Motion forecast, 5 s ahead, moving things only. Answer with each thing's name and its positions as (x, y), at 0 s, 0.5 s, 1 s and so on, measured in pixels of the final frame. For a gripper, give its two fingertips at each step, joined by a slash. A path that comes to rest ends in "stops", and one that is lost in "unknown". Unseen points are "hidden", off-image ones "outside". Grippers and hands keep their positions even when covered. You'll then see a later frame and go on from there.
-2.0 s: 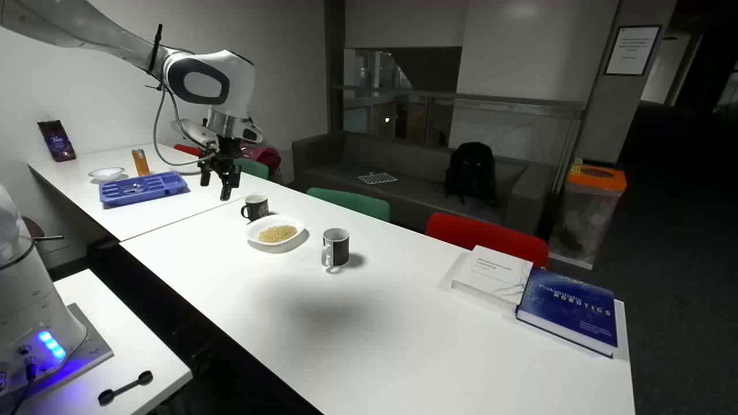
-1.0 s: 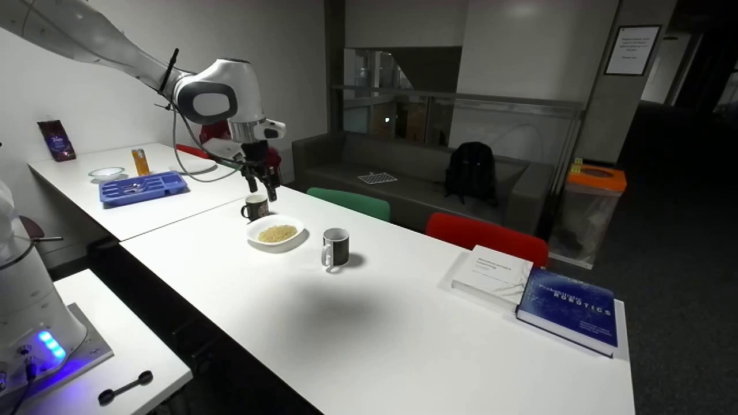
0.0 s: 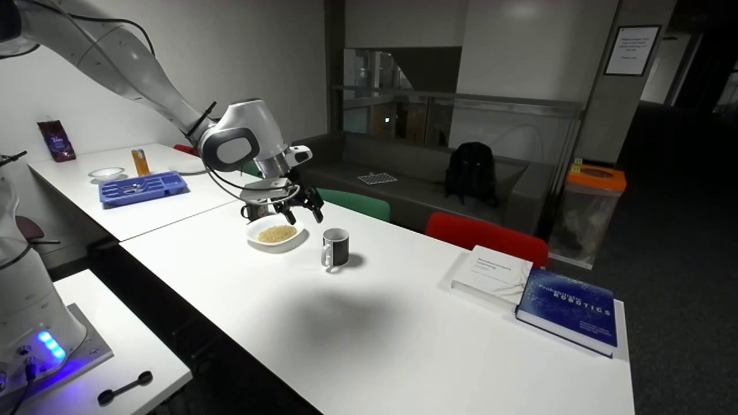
gripper: (320, 222)/(296, 224) (322, 219)/(299, 218) (336, 222)/(312, 221) (336, 224)/(313, 223) (337, 230)/(313, 228) (340, 237)/(316, 235) (337, 244)/(313, 240) (334, 244)/(310, 241) (331, 251)/(307, 246) stops

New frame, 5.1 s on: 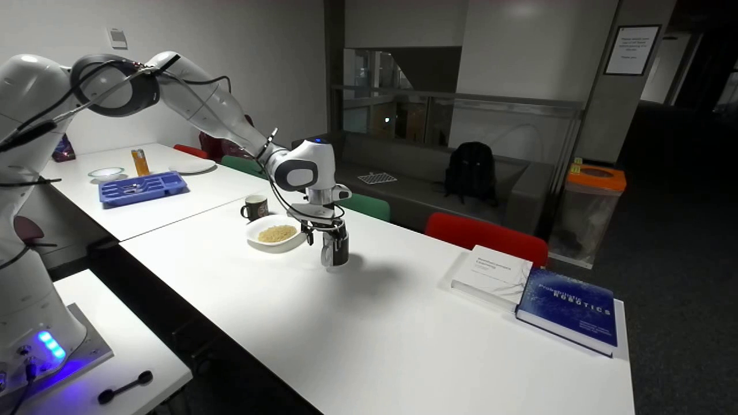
black and white mug: (336, 248) (336, 248) (336, 248) (336, 247) (336, 247) (336, 243) (335, 231) (334, 220) (341, 213) (341, 207) (335, 204)
gripper: (337, 250)/(313, 246) (333, 251)/(318, 248) (330, 253)/(319, 251) (328, 253)/(322, 252) (329, 253)/(324, 252) (334, 245)/(329, 245) (333, 231)/(327, 231) (331, 221)/(326, 222) (337, 214)/(333, 216) (338, 207)/(334, 210) (333, 203)/(329, 207)

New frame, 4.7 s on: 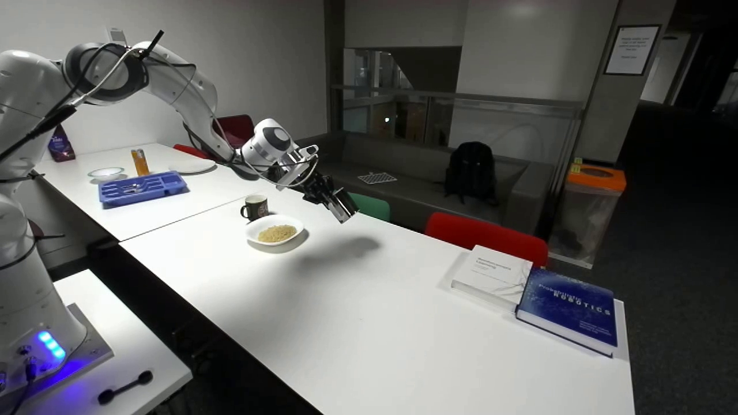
black and white mug: (340, 205) (333, 203) (324, 201) (318, 199) (317, 195) (317, 193) (317, 193) (316, 195) (314, 194) stops
gripper: (337, 206)/(333, 209) (330, 203)/(326, 206) (320, 201)/(317, 205) (314, 199)/(311, 203) (312, 197)/(309, 201) (312, 193)/(308, 197) (312, 194)/(308, 198) (311, 195)/(308, 199) (310, 200)/(306, 204) (309, 192)/(306, 197) (308, 188)/(306, 193)

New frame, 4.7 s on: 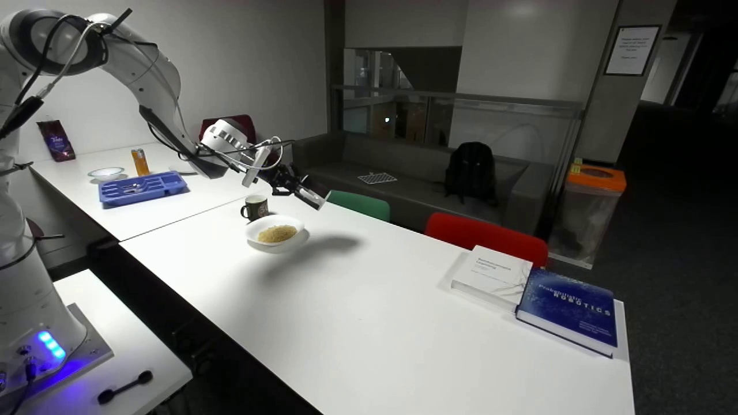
black and white mug: (311, 193) (310, 187) (309, 182) (304, 176) (295, 172) (293, 170) (293, 175) (293, 180) (292, 185) (292, 189) (291, 194)
gripper: (308, 191)/(305, 196) (308, 185)/(306, 190) (307, 178)/(306, 183) (297, 168)/(297, 174) (286, 163)/(286, 169) (283, 162)/(283, 168) (283, 167)/(283, 172) (282, 173)/(282, 178) (282, 179)/(282, 184) stops

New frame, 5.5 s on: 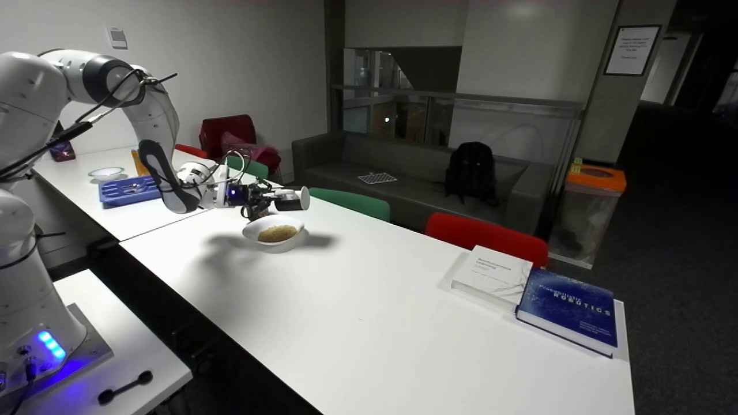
gripper: (283, 191)/(282, 197) (278, 186)/(278, 191) (276, 187)/(276, 191) (276, 189)/(275, 194) (275, 188)/(275, 193) (277, 188)/(276, 193) (277, 188)/(277, 192) (278, 188)/(277, 192) (275, 185)/(274, 190) (272, 182)/(270, 186) (272, 180)/(270, 184)

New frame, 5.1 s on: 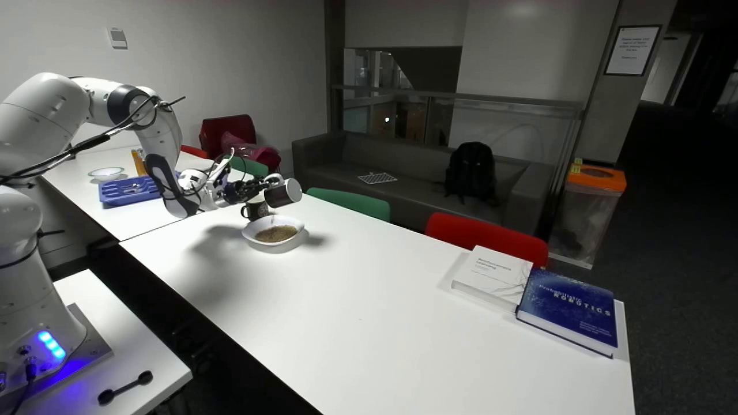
black and white mug: (283, 193) (282, 193) (279, 193) (278, 193) (277, 193) (277, 191) (276, 193) (276, 196) (269, 199) (259, 196) (257, 193)
gripper: (272, 180)/(270, 184) (272, 180)/(270, 183) (269, 180)/(266, 183) (268, 180)/(265, 183) (268, 179)/(265, 182) (267, 178)/(263, 180) (266, 178)/(263, 181) (265, 183)/(262, 186) (258, 188)/(255, 193) (245, 184)/(242, 190) (240, 184)/(238, 190)

